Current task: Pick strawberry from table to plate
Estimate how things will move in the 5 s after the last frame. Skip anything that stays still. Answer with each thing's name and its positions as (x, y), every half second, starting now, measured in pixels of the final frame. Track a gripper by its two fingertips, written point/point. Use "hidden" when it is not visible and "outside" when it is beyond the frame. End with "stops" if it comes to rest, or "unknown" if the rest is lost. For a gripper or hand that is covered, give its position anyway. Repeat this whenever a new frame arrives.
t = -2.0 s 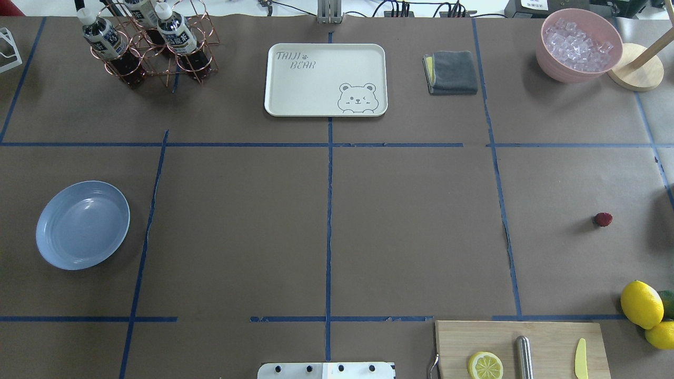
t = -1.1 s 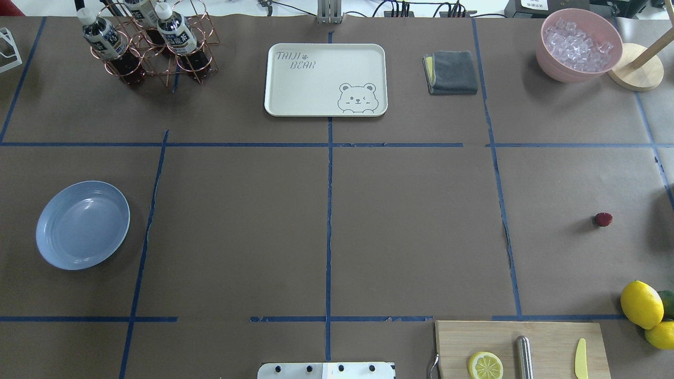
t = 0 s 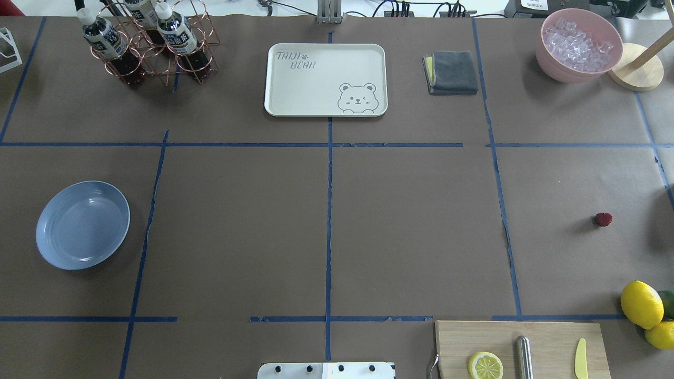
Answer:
blue plate: (83, 224) (83, 224) (83, 224) (86, 226) (88, 227) (162, 193) (280, 193) (322, 216) (330, 225) stops
robot's left gripper: outside outside/(13, 172) (21, 195)/(39, 201) (43, 211)/(57, 217) (62, 212)/(63, 212) (120, 179)/(122, 179) (246, 183)/(247, 183) (286, 212)/(287, 212) (277, 208)/(290, 210) (182, 147)/(216, 161) outside/(33, 120)
robot's right gripper: outside outside outside outside outside outside outside outside outside outside (648, 140)/outside

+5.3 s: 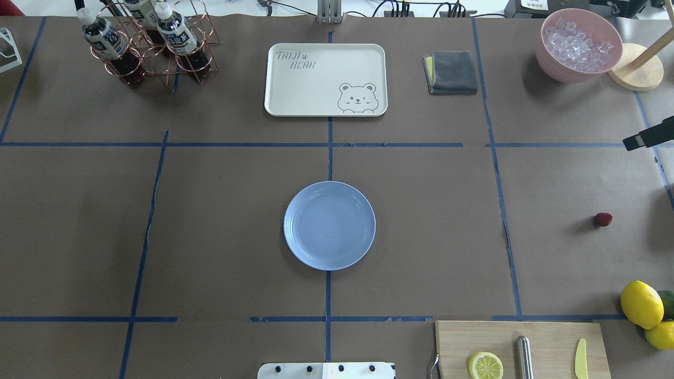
red strawberry: (602, 219) (602, 219) (602, 219) (602, 219) hidden hidden hidden (511, 182) hidden hidden hidden
robot's right gripper: (618, 148)/(650, 135) (603, 161)/(638, 149) (613, 194)/(646, 182) (588, 207)/(620, 195) (582, 216)/(611, 205) (586, 223)/(601, 217) (558, 205)/(569, 201) (447, 178)/(459, 176) (348, 199)/(363, 198) (319, 219)/(333, 218) (316, 224)/(334, 222)

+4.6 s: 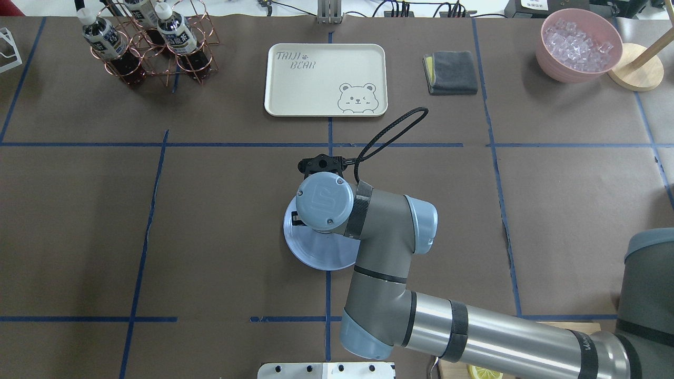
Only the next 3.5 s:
robot's right gripper: (318, 221)/(332, 220) (315, 224)/(337, 222) (330, 181)/(370, 179) (450, 111)/(489, 100) (612, 89)/(652, 77) outside outside outside

